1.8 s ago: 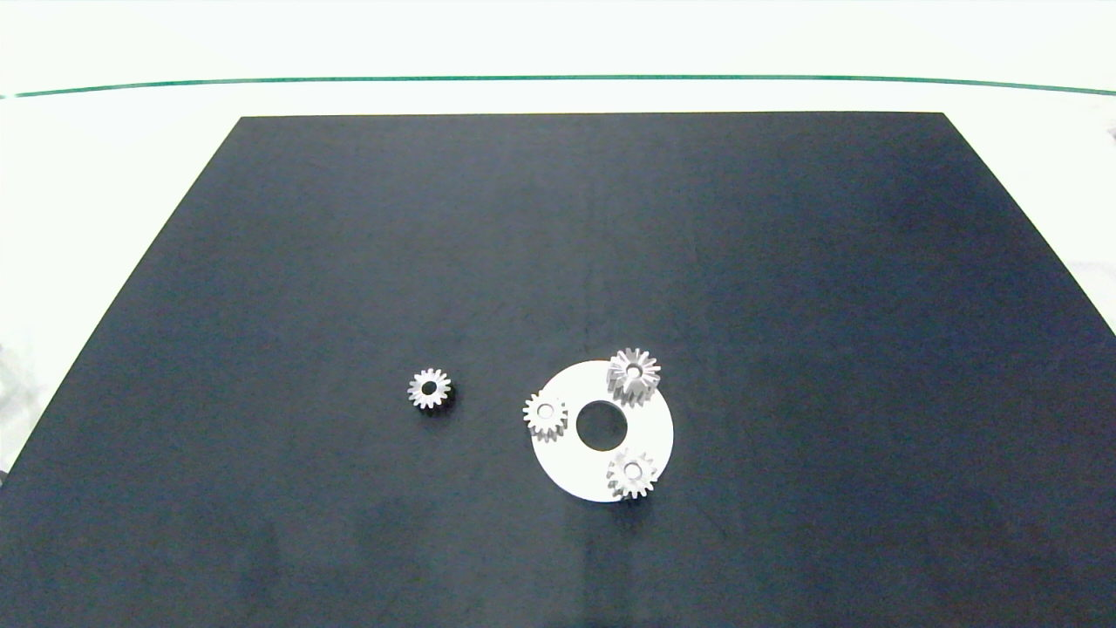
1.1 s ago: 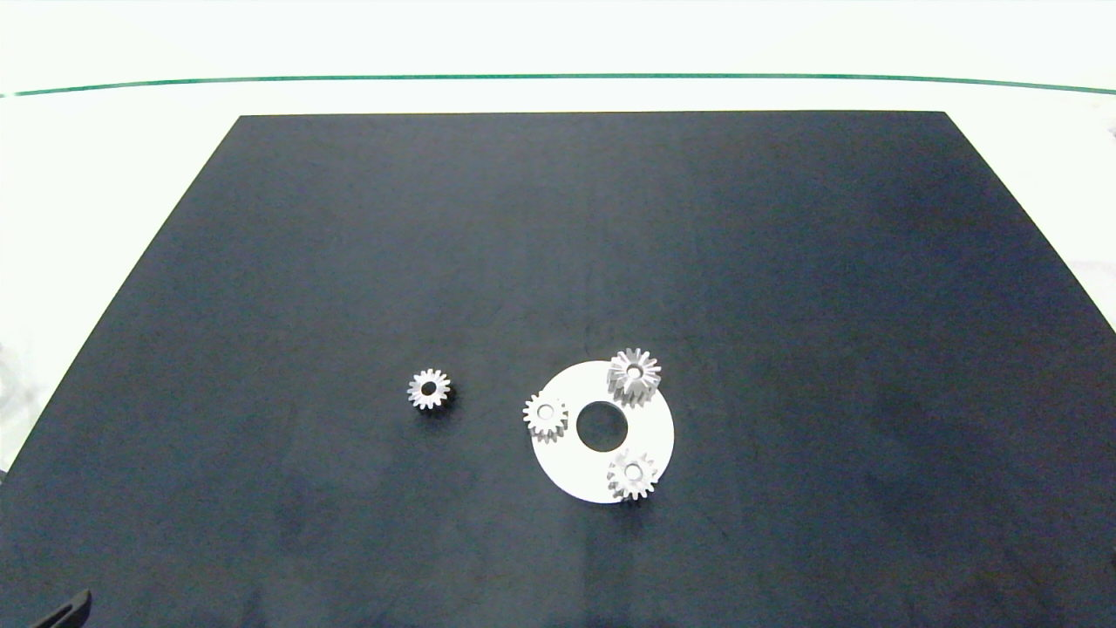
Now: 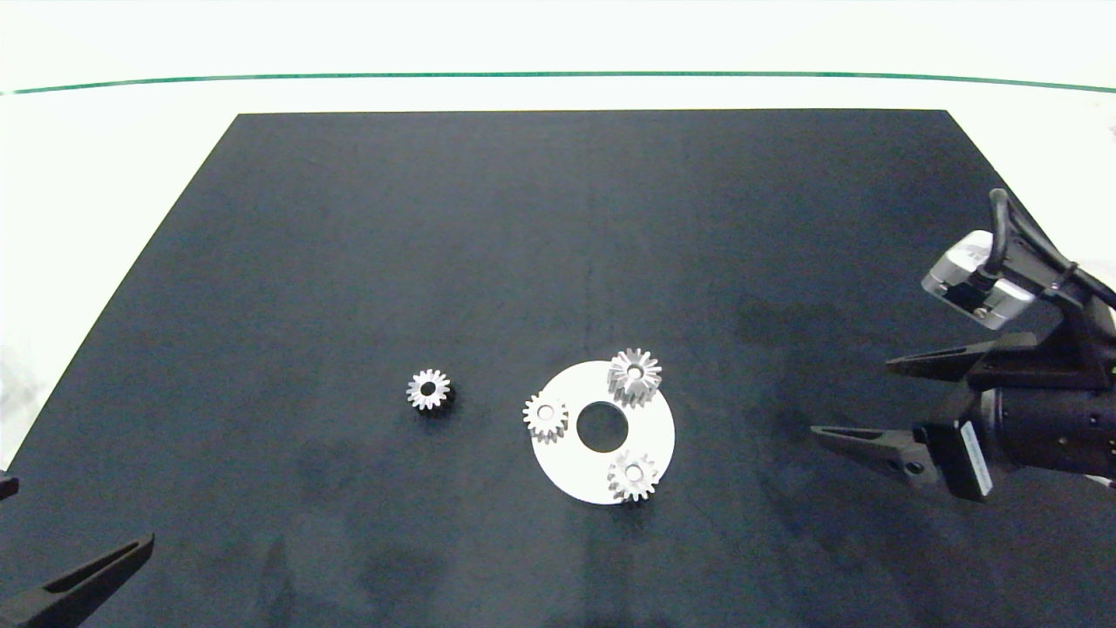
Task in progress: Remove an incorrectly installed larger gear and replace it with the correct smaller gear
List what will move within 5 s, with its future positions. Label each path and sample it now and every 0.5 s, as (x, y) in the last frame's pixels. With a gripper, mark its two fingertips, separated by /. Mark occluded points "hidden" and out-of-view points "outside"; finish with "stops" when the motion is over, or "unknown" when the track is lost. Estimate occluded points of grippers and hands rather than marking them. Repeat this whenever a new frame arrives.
larger silver gear: (633, 375) (633, 375) (633, 375) (633, 375) (633, 375) (633, 375) (633, 375) (633, 375) (634, 376) (636, 378) (668, 364)
robot's right gripper: (826, 425)/(901, 362) (734, 409)/(800, 344) (669, 407)/(731, 339) (628, 403)/(689, 338) (608, 396)/(667, 335) (607, 392)/(656, 340) (608, 390)/(648, 348) (617, 386)/(647, 354) (624, 384)/(644, 362) stops

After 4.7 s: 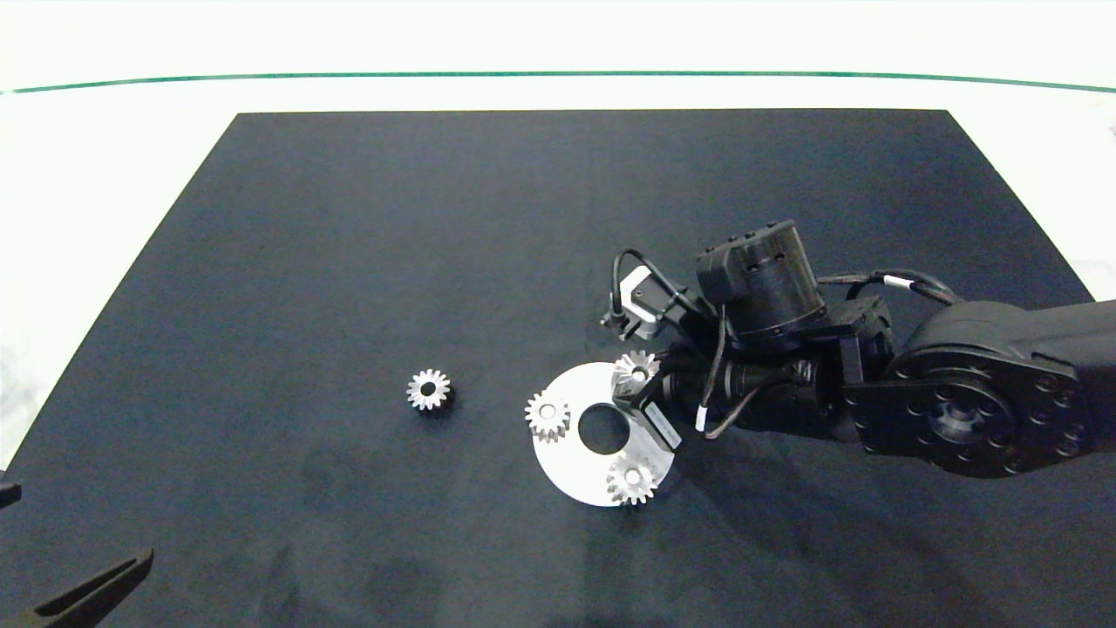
larger silver gear: (636, 379) (684, 357) (732, 336) (780, 323) (813, 343) (813, 358) stops
robot's left gripper: (8, 500)/(143, 564) (11, 506)/(145, 569) (9, 509)/(144, 571) (10, 510)/(145, 572) (43, 487)/(172, 546) (126, 443)/(240, 499) (218, 443)/(313, 511) (315, 399)/(402, 463) (361, 386)/(443, 443) (391, 378)/(469, 430) (406, 379)/(478, 427)
robot's right gripper: (628, 383)/(644, 366) (626, 376)/(642, 358) (668, 344)/(686, 327) (775, 332)/(793, 320) (802, 353)/(821, 342) (785, 378)/(858, 336) (833, 378)/(916, 339) (898, 369)/(997, 335) (918, 377)/(1022, 341) stops

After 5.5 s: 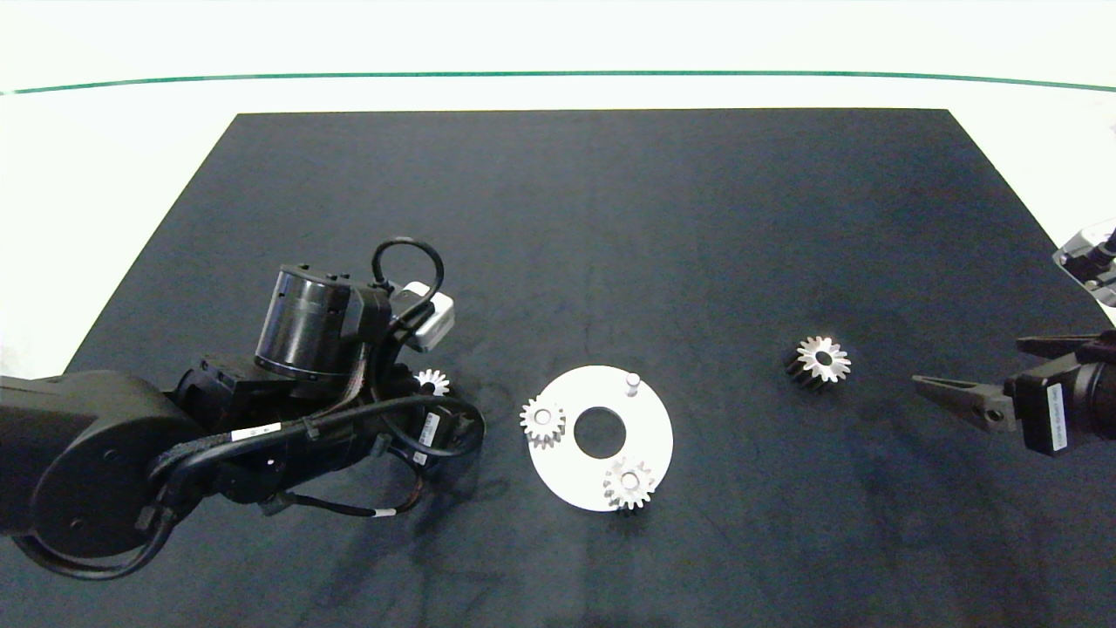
smaller silver gear: (429, 391) (429, 391) (435, 392) (439, 396) (439, 396) (438, 398) (432, 397) (442, 390) (478, 380) (551, 360) (603, 370)
robot's left gripper: (413, 378)/(474, 417) (420, 383)/(470, 413) (427, 387)/(465, 411) (432, 393)/(458, 410) (437, 400)/(452, 409) (439, 402)/(450, 408) (434, 401)/(444, 407) (425, 393)/(437, 400) (480, 381)/(492, 391) (547, 363)/(559, 372) (596, 371)/(608, 380)
robot's right gripper: (922, 376)/(1026, 340) (923, 376)/(1027, 340) (923, 378)/(1027, 342) (923, 377)/(1027, 341) (923, 377)/(1028, 341) (923, 377)/(1028, 341) (925, 376)/(1030, 340) (929, 371)/(1036, 340) (966, 358)/(1084, 340) (1009, 350)/outside (1011, 351)/outside

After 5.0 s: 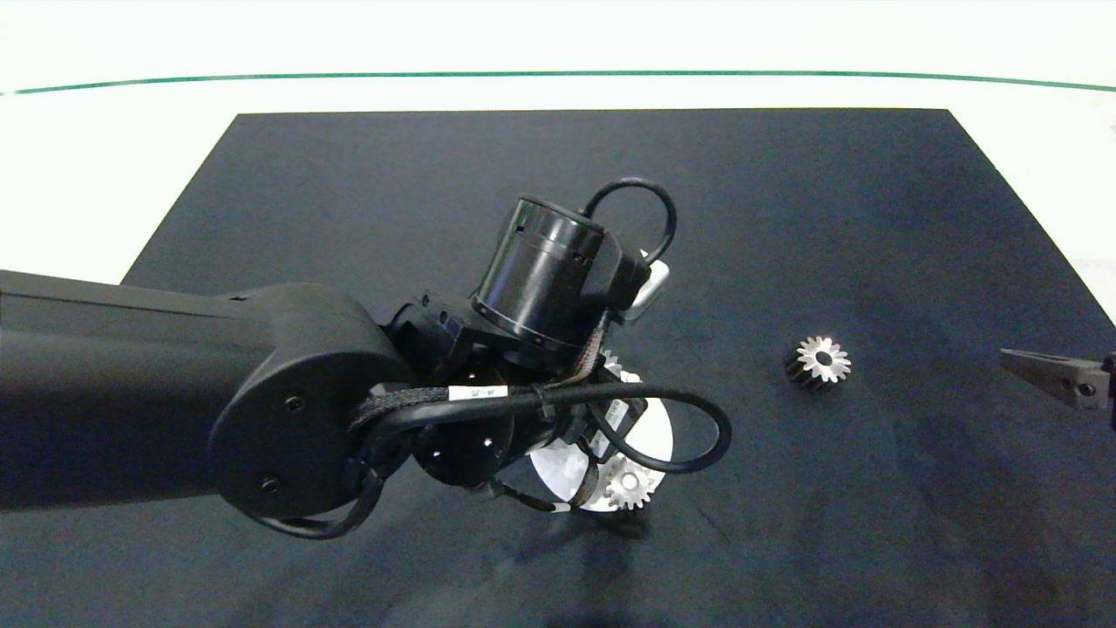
smaller silver gear: (603, 370) hidden hidden hidden hidden hidden hidden (649, 379) stops
robot's left gripper: (596, 371)/(608, 380) (629, 373)/(640, 383) (638, 379)/(650, 388) stops

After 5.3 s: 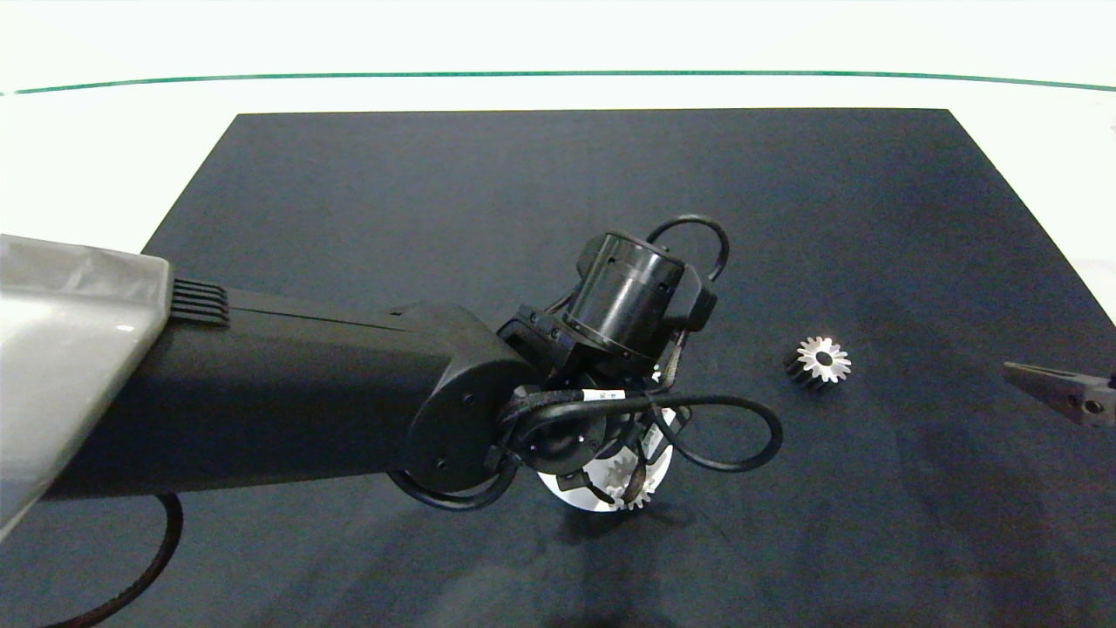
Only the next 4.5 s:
robot's left gripper: (635, 382)/(647, 391) (638, 384)/(650, 394) (641, 383)/(652, 393) (641, 381)/(653, 390) (634, 377)/(645, 385) (624, 375)/(634, 383) (591, 355)/(668, 419) (591, 354)/(669, 418) (549, 336)/(629, 396) (381, 295)/(476, 343)
robot's right gripper: (1016, 365)/outside (1018, 363)/outside (1018, 364)/outside (1019, 364)/outside (1018, 368)/outside (1020, 367)/outside (1022, 367)/outside (1022, 366)/outside (1047, 359)/outside outside

